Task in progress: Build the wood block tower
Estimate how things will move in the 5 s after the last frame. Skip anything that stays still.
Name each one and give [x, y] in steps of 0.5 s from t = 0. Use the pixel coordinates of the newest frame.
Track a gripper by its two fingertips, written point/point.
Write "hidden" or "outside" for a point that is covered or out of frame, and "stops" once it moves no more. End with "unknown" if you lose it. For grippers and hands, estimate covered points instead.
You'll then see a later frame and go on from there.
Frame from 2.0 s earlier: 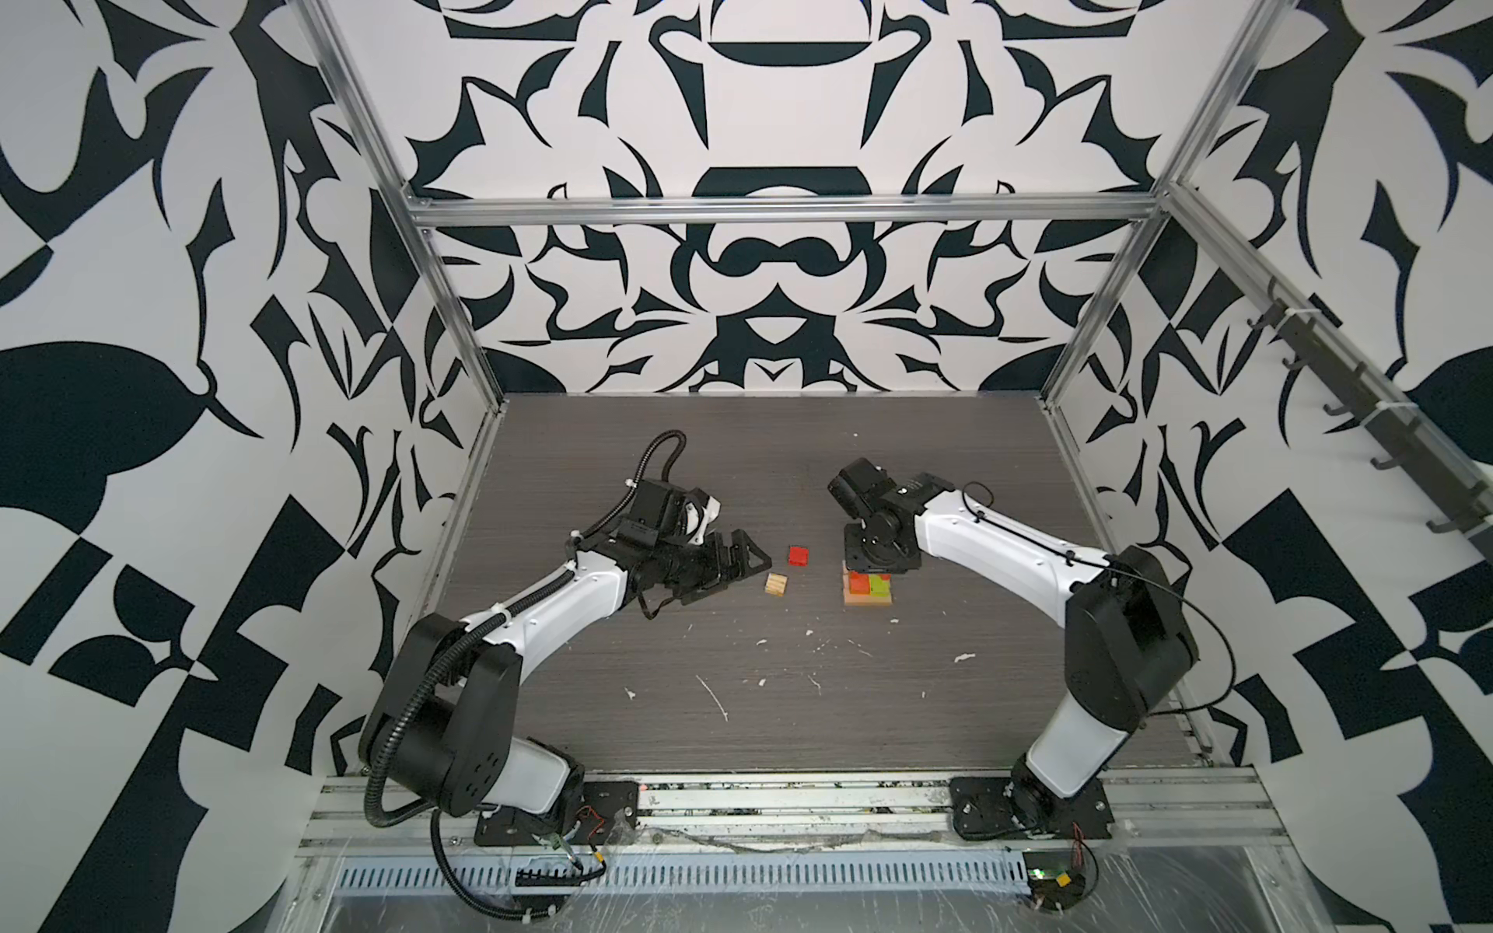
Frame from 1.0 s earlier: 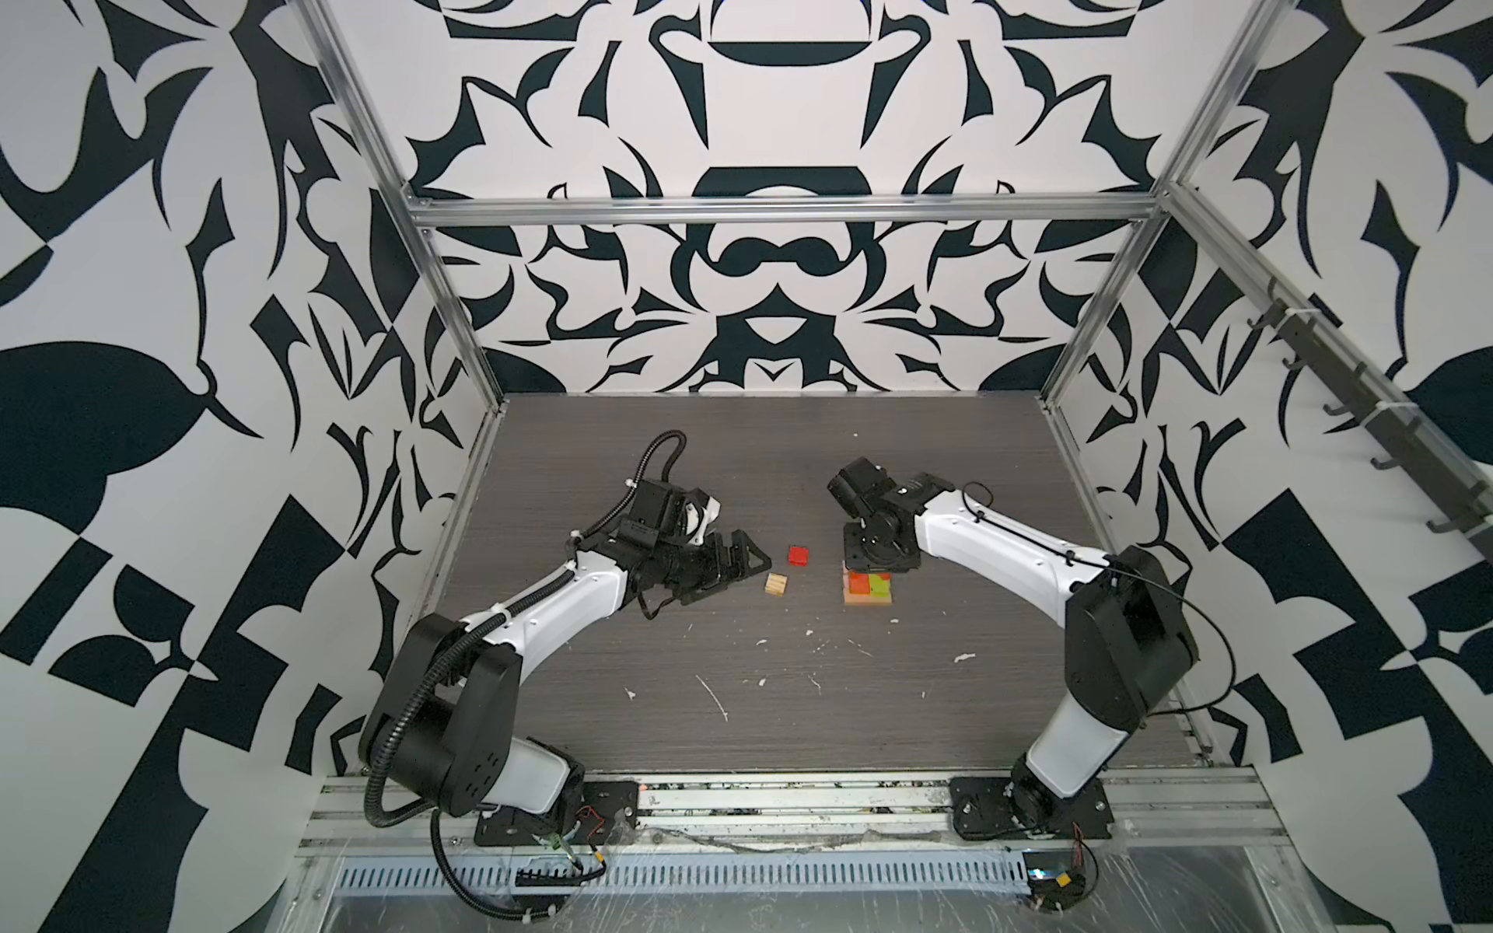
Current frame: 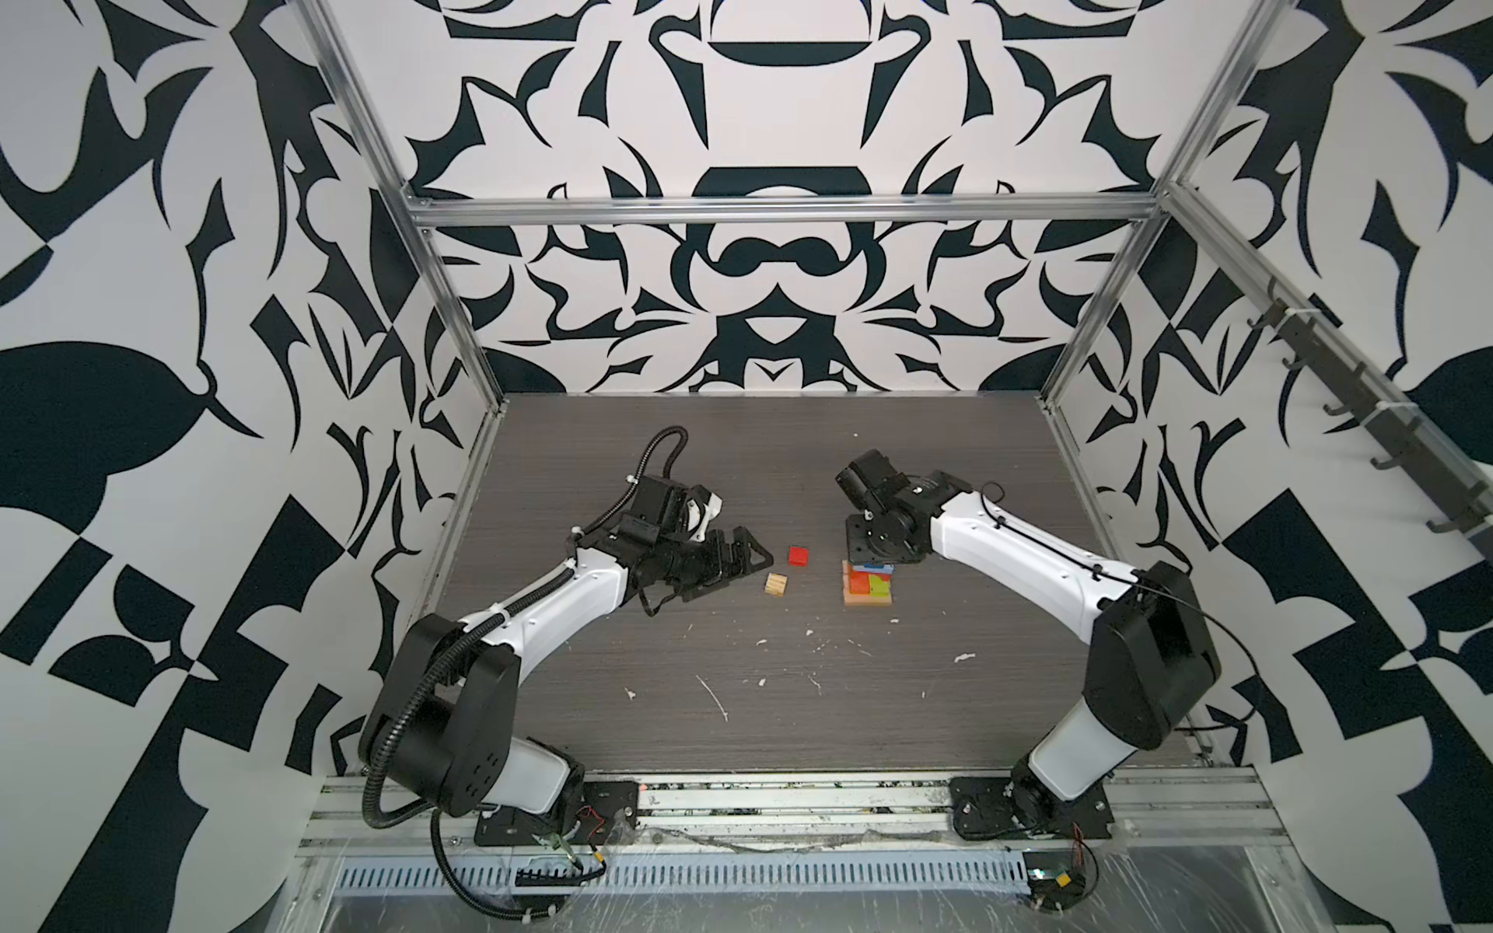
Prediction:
robot's left gripper: [730, 581]/[773, 562] [730, 581]/[773, 561] [729, 580]/[771, 558] [696, 576]/[738, 549] [690, 576]/[732, 548] [689, 578]/[731, 550] [689, 579]/[731, 551] [690, 578]/[731, 550] [692, 581]/[732, 553] stops
robot's right gripper: [855, 549]/[889, 548] [856, 550]/[898, 549] [812, 549]/[851, 542] [768, 574]/[805, 567] [756, 595]/[791, 591] [755, 589]/[786, 587] [762, 585]/[786, 584] [769, 582]/[785, 581] [772, 562]/[788, 561] [795, 537]/[812, 536] [849, 540]/[866, 541]

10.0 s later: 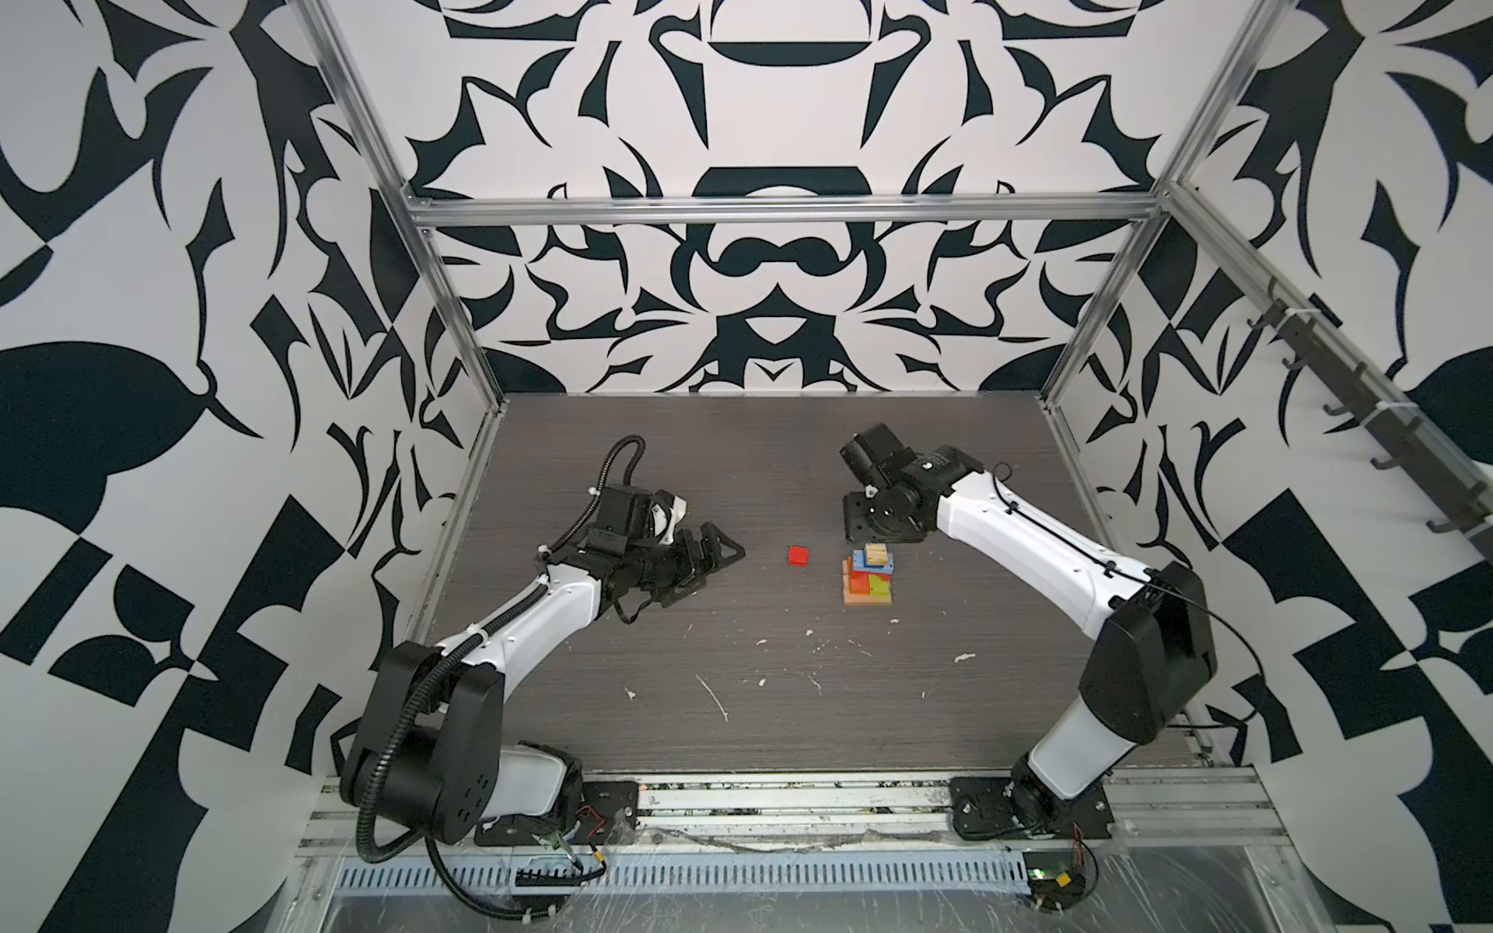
robot's right gripper: [851, 529]/[889, 529] [797, 519]/[839, 511] [764, 548]/[803, 537] [762, 567]/[800, 561] [770, 568]/[807, 566] [777, 562]/[808, 564] [783, 555]/[807, 557] [787, 555]/[804, 556] [793, 557]/[808, 557] [797, 524]/[812, 524] [812, 514]/[829, 514]

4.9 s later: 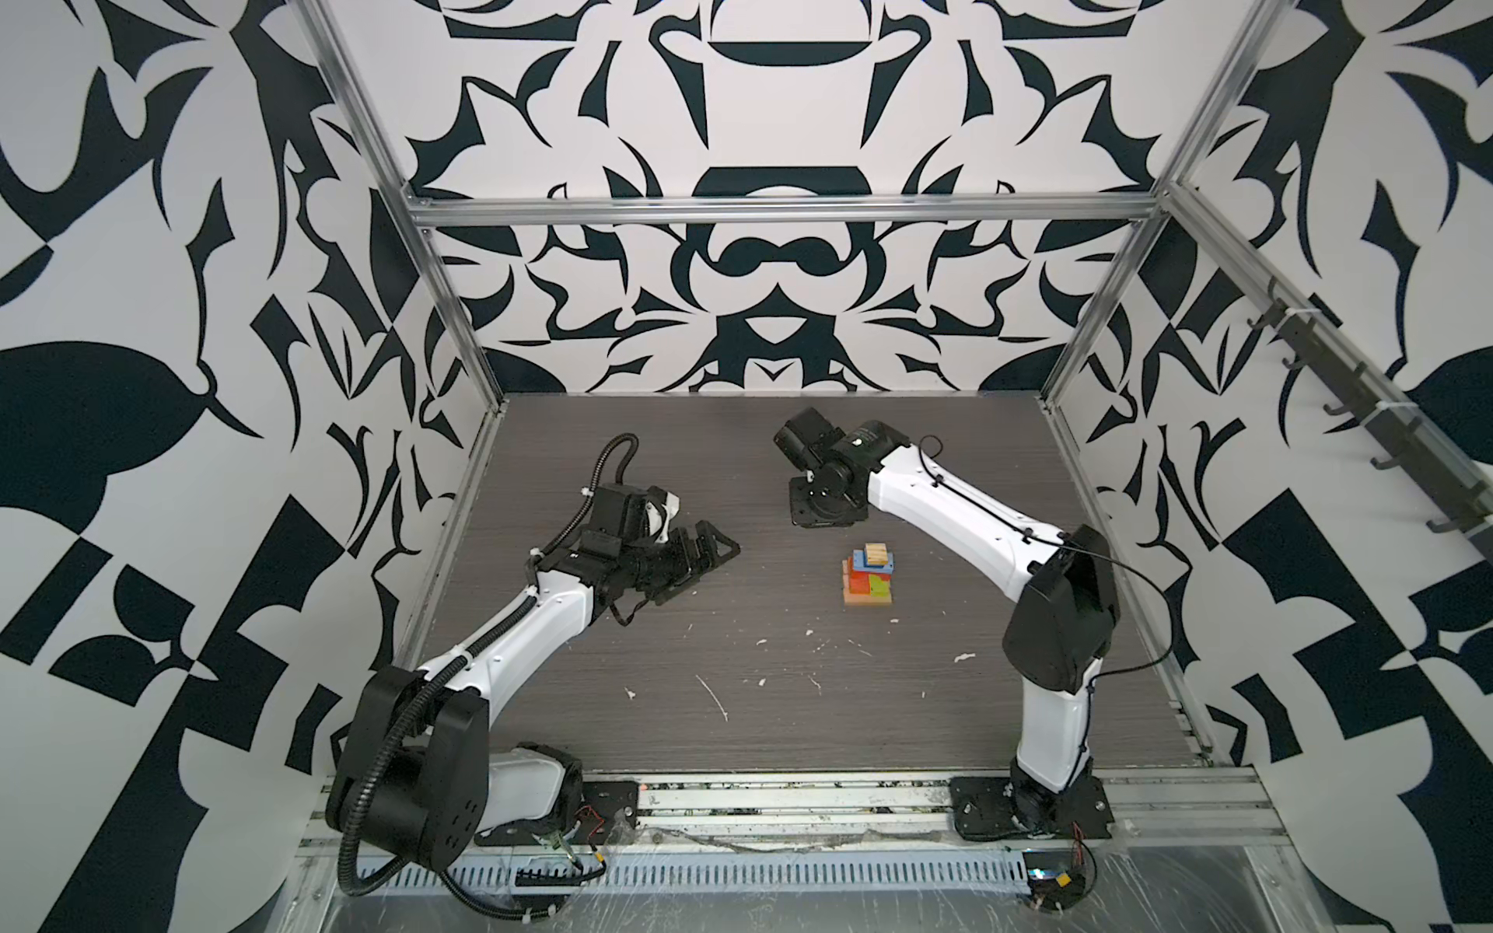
robot's right gripper: [808, 516]/[825, 515] [835, 520]/[852, 519] [851, 535]/[869, 534] [853, 539]/[870, 539] [851, 538]/[868, 538] [858, 542]/[875, 542] stops

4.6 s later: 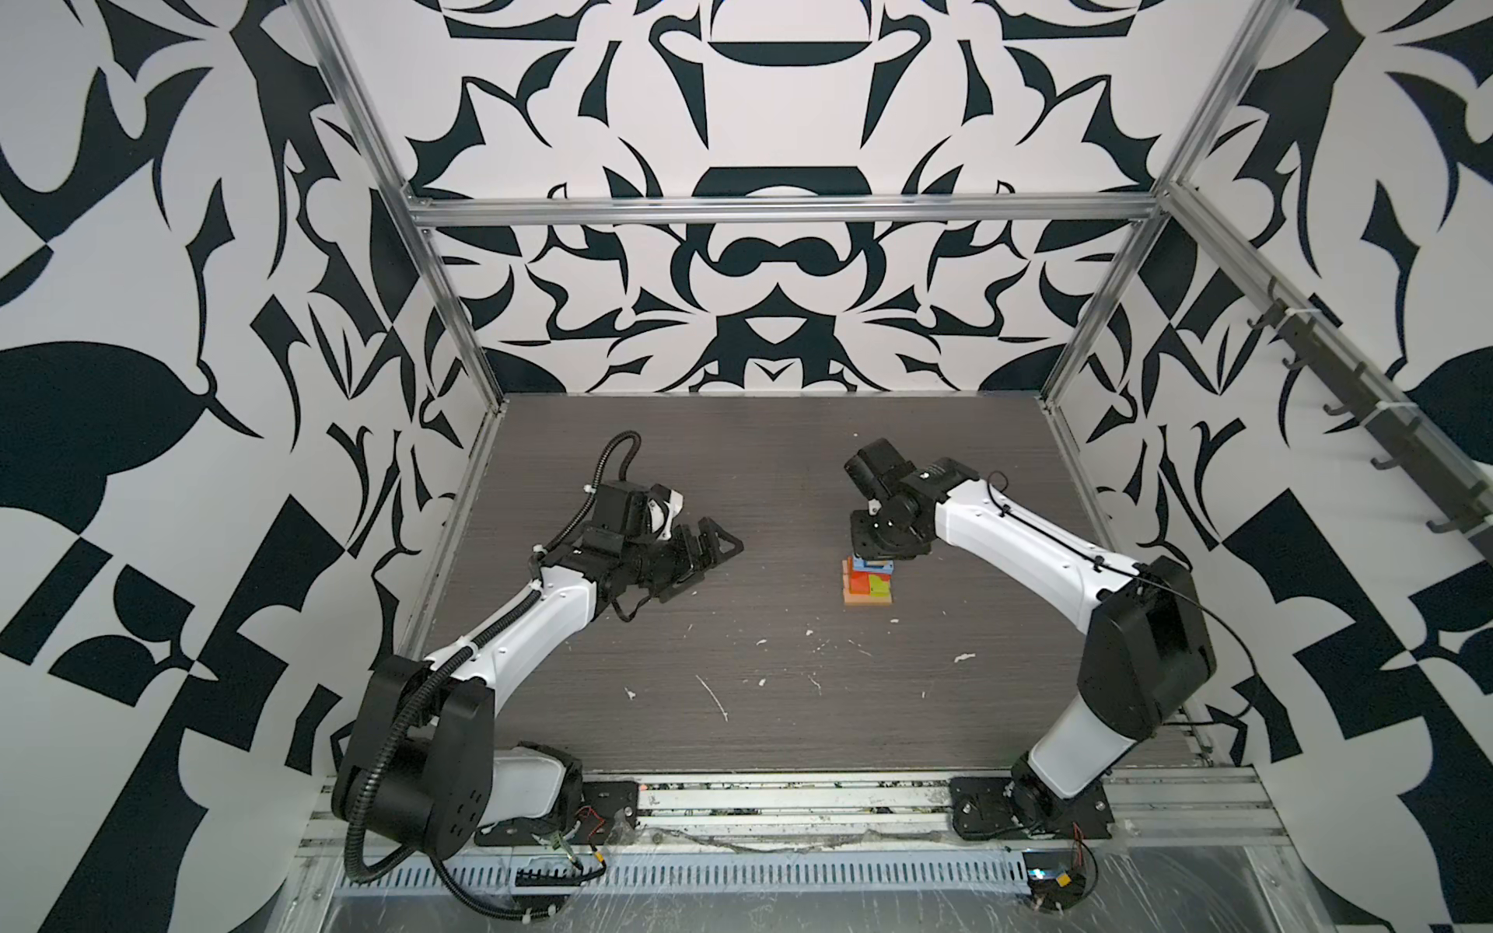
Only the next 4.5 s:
robot's left gripper: [704, 574]/[742, 547] [704, 574]/[742, 547] [704, 574]/[742, 547] [704, 563]/[743, 537] [681, 513]/[730, 497] [594, 503]/[650, 491] [549, 538]/[606, 527] [546, 549]/[602, 540] [536, 539]/[593, 526] [536, 538]/[593, 526]
robot's right gripper: [867, 549]/[883, 548] [865, 549]/[885, 549] [862, 550]/[887, 549] [851, 545]/[897, 544] [867, 513]/[929, 510] [947, 508]/[1009, 520] [982, 532]/[1041, 551] [960, 538]/[1015, 549] [940, 539]/[995, 542] [937, 539]/[992, 539]

